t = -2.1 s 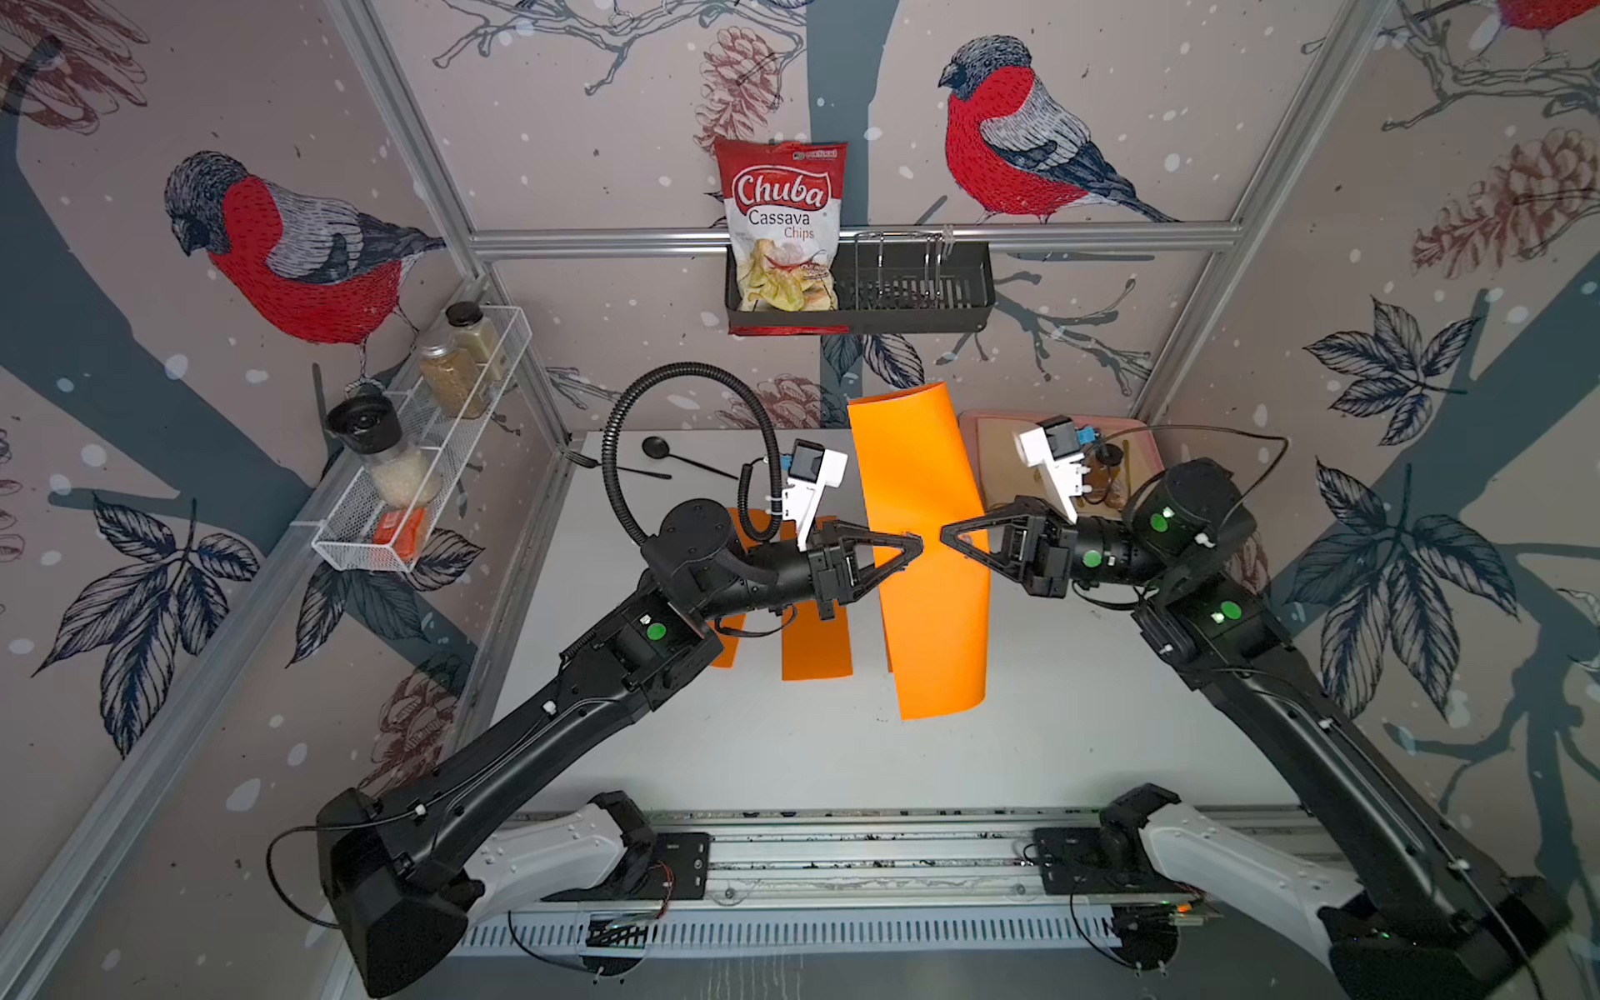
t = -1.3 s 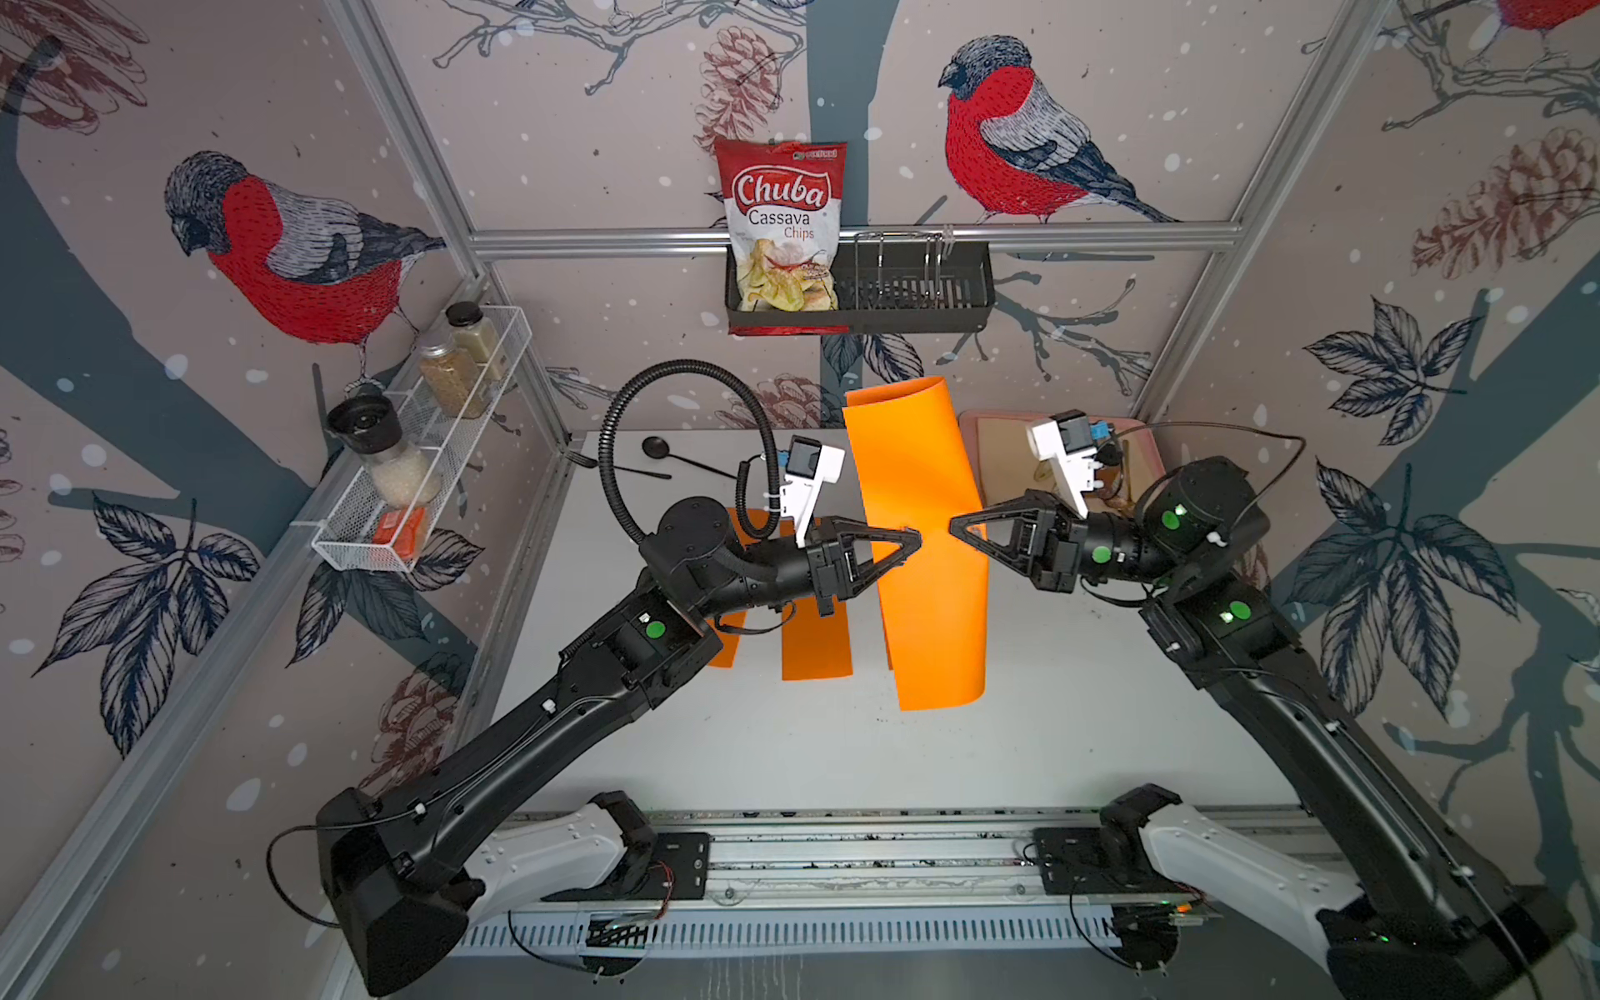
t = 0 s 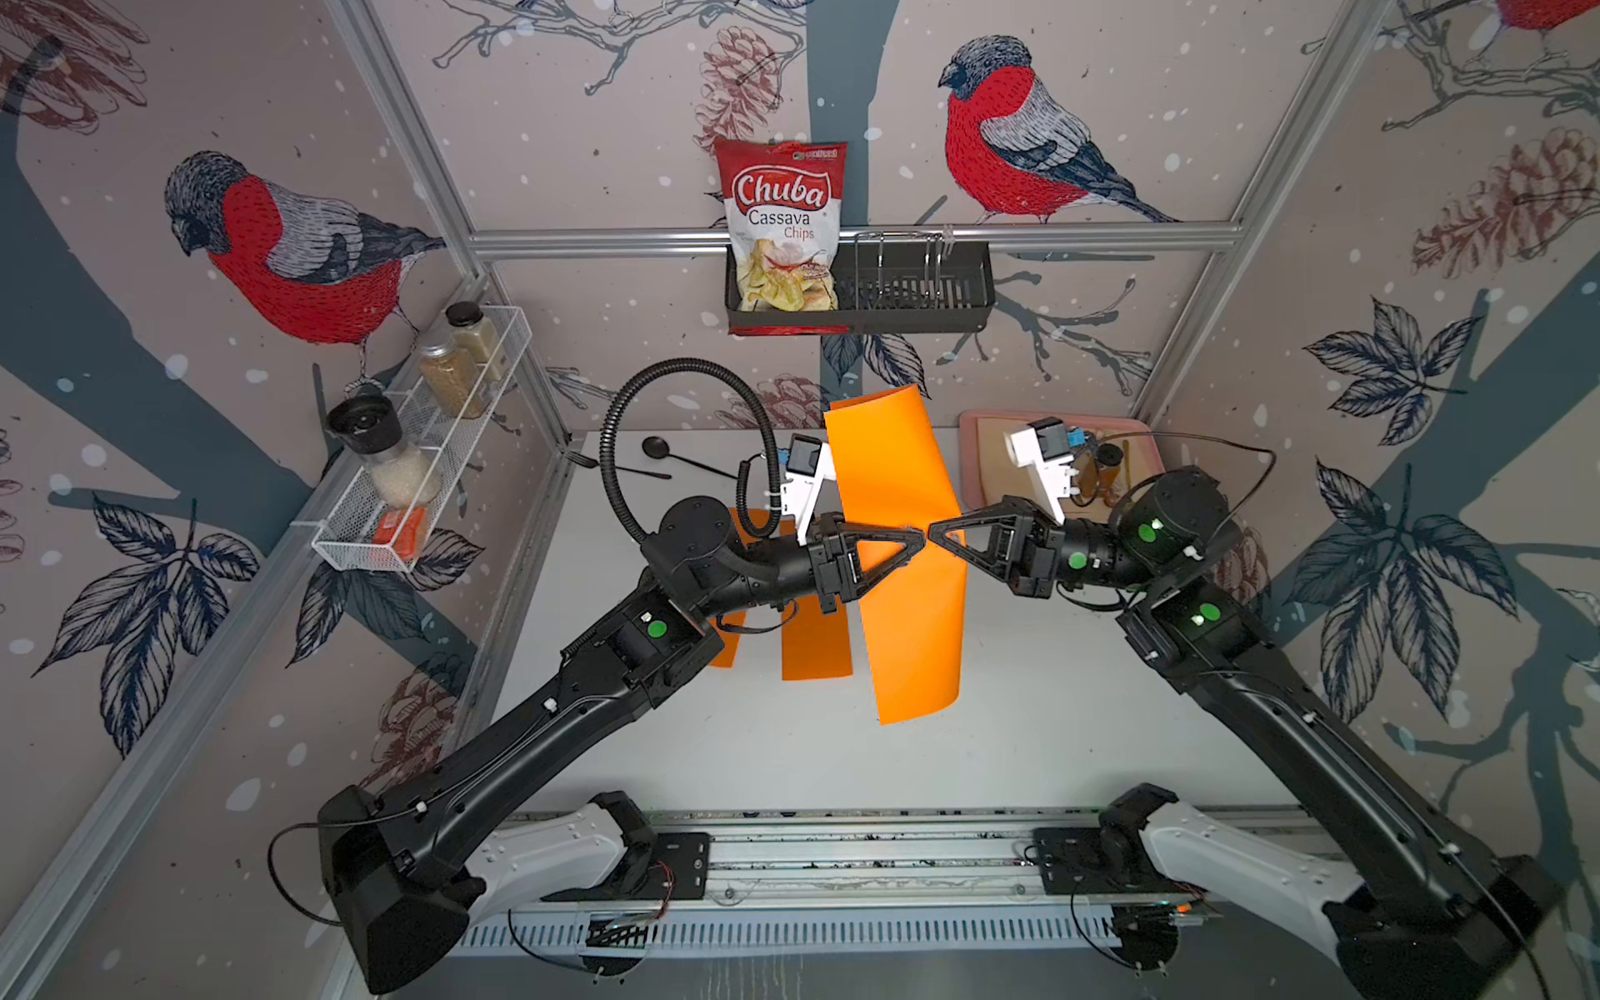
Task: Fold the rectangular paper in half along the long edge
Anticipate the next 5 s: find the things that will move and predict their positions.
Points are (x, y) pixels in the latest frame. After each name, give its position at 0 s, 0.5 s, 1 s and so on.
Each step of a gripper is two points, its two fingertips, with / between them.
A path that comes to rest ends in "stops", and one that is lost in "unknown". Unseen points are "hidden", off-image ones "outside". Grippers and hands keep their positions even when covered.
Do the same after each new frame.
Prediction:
robot's left gripper: (916, 534)/(921, 541) (917, 537)/(918, 538) (916, 538)/(916, 538) (914, 540)/(915, 540) (919, 539)/(920, 540) (924, 544)/(924, 544) (933, 550)/(933, 550) (933, 551)/(933, 551) (936, 554)/(936, 554) stops
robot's right gripper: (930, 530)/(930, 530) (932, 527)/(932, 527) (939, 526)/(938, 523) (952, 525)/(952, 524) (957, 518)/(955, 514) (961, 503)/(960, 502) (967, 486)/(967, 486) (973, 473)/(972, 472) (977, 458)/(976, 456) (979, 451)/(976, 445) (981, 431)/(981, 430)

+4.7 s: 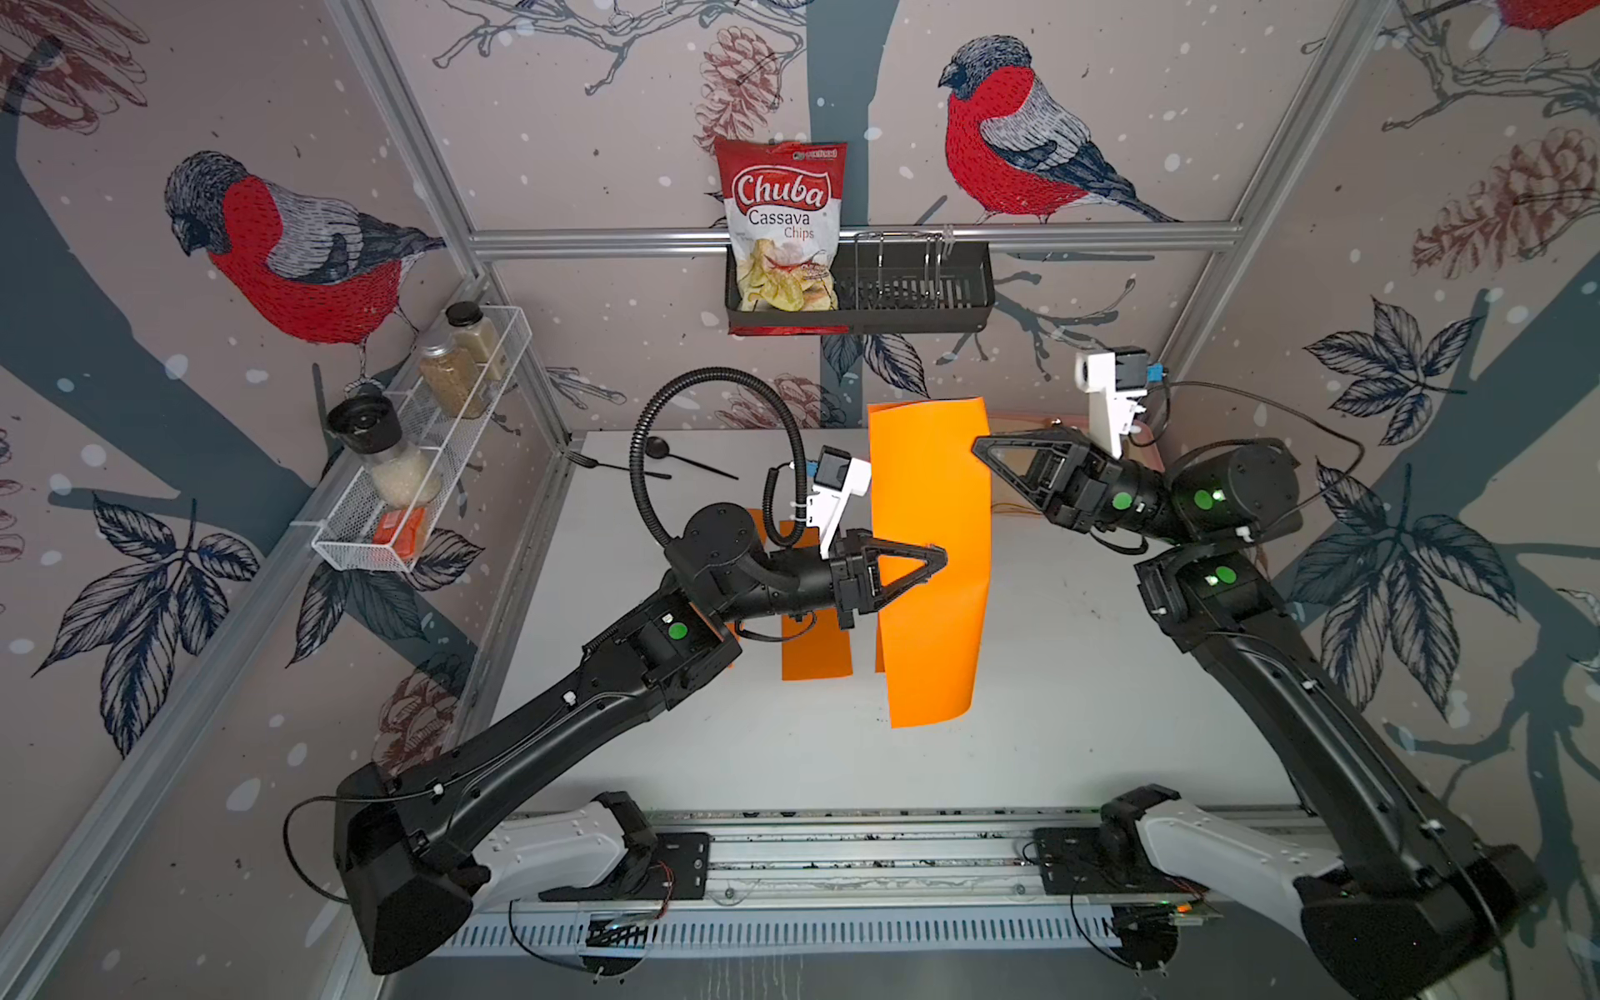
orange paper sheet: (932, 557) (934, 561) (936, 562) (937, 560) (934, 550) (932, 539) (933, 533) (929, 525) stops
robot's left gripper: (942, 559)/(942, 560) (944, 562)/(944, 562) (945, 563)/(945, 563) (946, 564)/(946, 565) (943, 557)/(943, 558) (943, 538)/(943, 538) (943, 530)/(943, 530) stops
robot's right gripper: (976, 442)/(976, 440) (984, 427)/(982, 425) (984, 415)/(984, 415) (984, 408)/(983, 408) (1000, 481)/(983, 453) (966, 535)/(964, 530) (984, 552)/(984, 551) (988, 559)/(986, 556) (985, 568)/(984, 565) (986, 581)/(986, 581) (985, 600)/(985, 600)

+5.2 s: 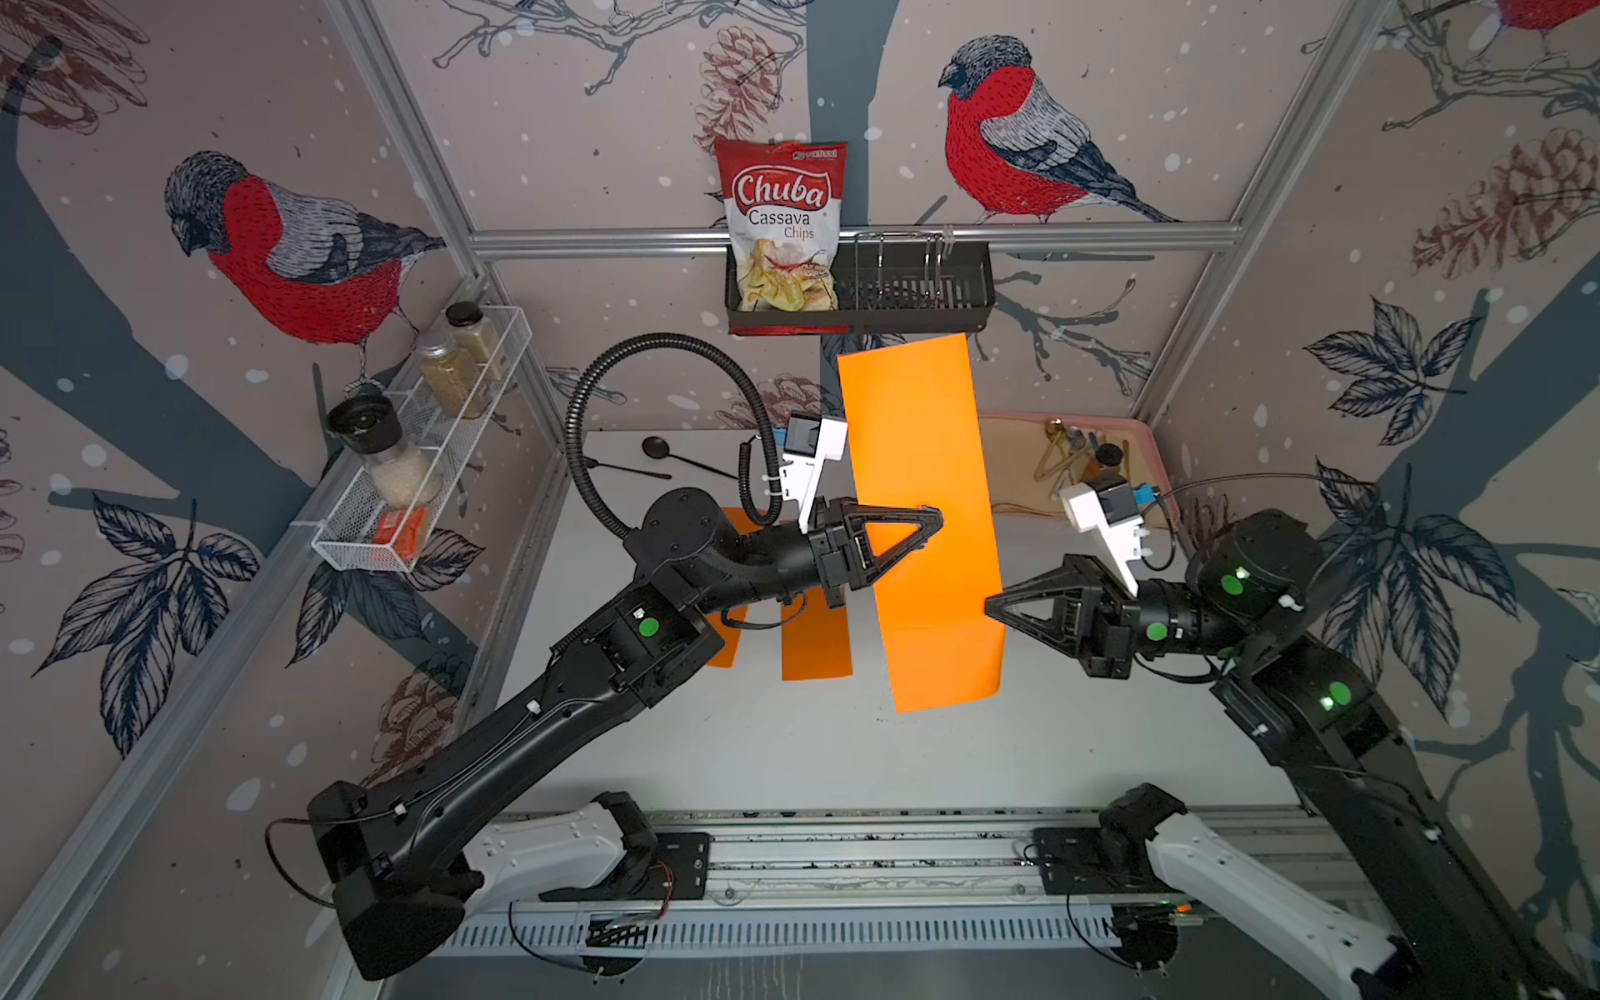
orange paper sheet: (925, 520) (927, 512) (928, 504) (929, 501) (928, 495) (929, 489) (930, 492) (916, 503) (925, 576) (931, 604) (936, 619)
robot's left gripper: (937, 519)/(937, 519) (938, 512)/(939, 512) (937, 506)/(938, 506) (938, 503)/(938, 503) (940, 499)/(940, 500) (940, 496)/(940, 496) (940, 496)/(941, 496) (927, 501)/(927, 501) (932, 573)/(932, 573) (930, 597)/(930, 597) (903, 594)/(925, 590)
robot's right gripper: (986, 603)/(986, 603) (988, 619)/(986, 614) (993, 629)/(991, 624) (1001, 640)/(1001, 640) (1005, 650)/(1004, 647) (1011, 653)/(1010, 651) (1012, 662)/(1010, 652) (1045, 637)/(1049, 603) (987, 551)/(990, 551) (973, 599)/(974, 599) (960, 609)/(960, 609)

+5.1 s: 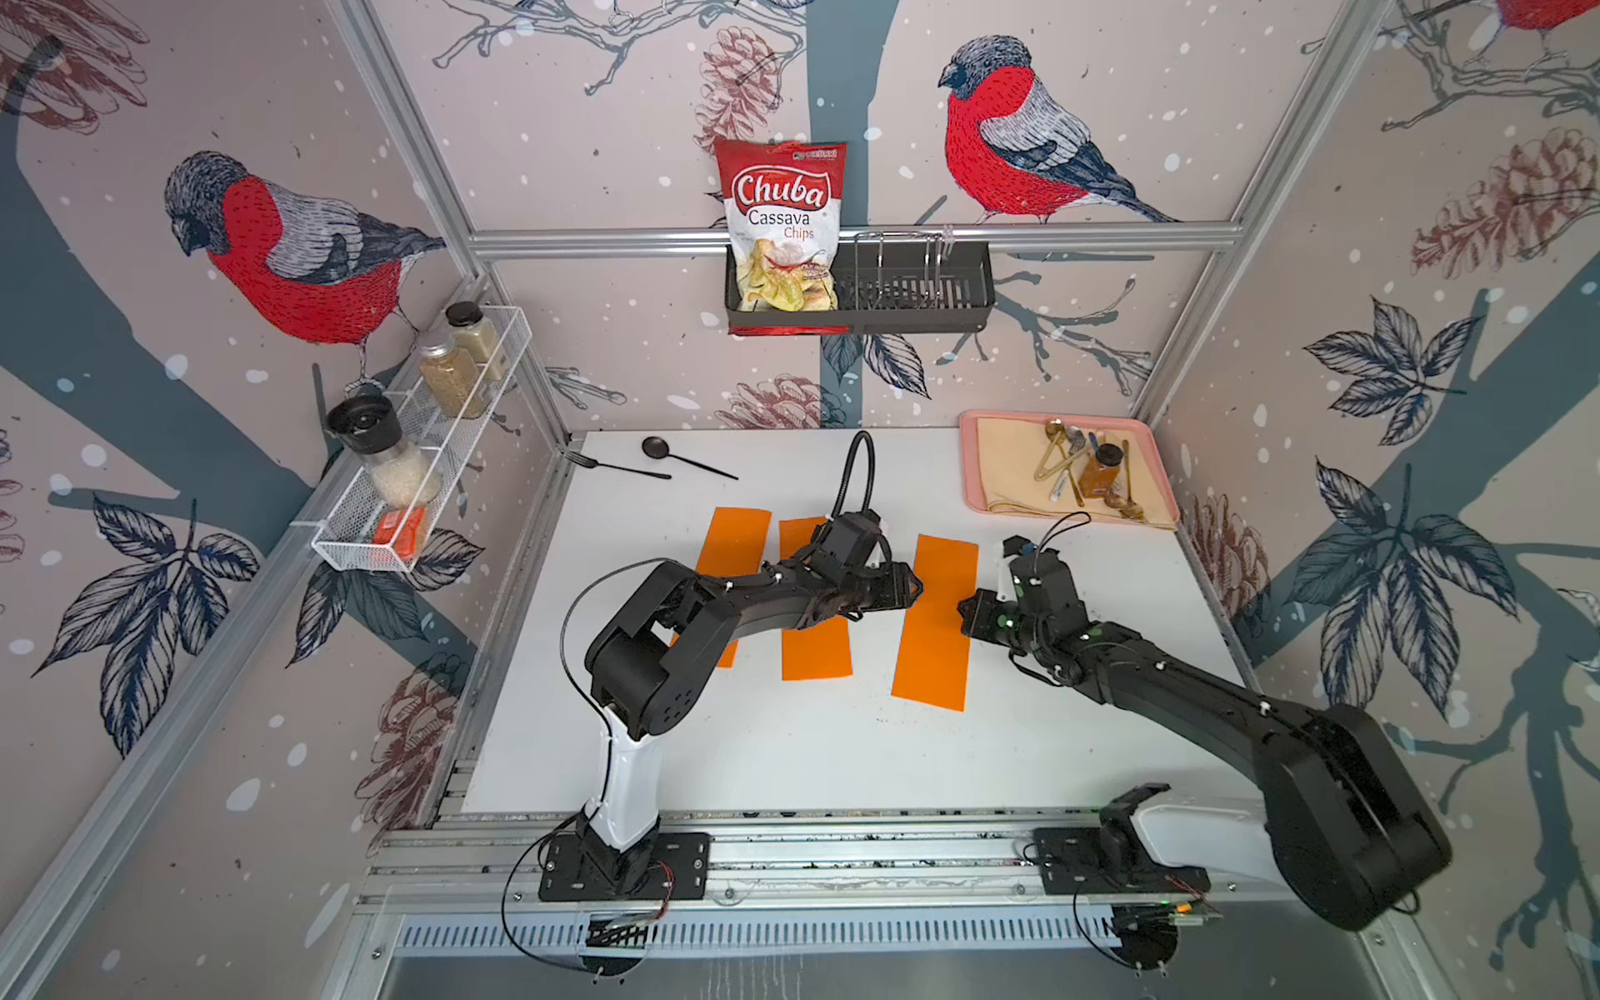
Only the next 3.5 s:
robot's left gripper: (891, 591)/(922, 587) (765, 543)/(827, 540) (620, 591)/(690, 581) (587, 594)/(651, 578) (616, 561)/(676, 557) stops
robot's right gripper: (958, 606)/(960, 606) (1036, 509)/(1094, 539) (1097, 559)/(1161, 584) (1085, 562)/(1146, 584) (1071, 555)/(1133, 570) stops

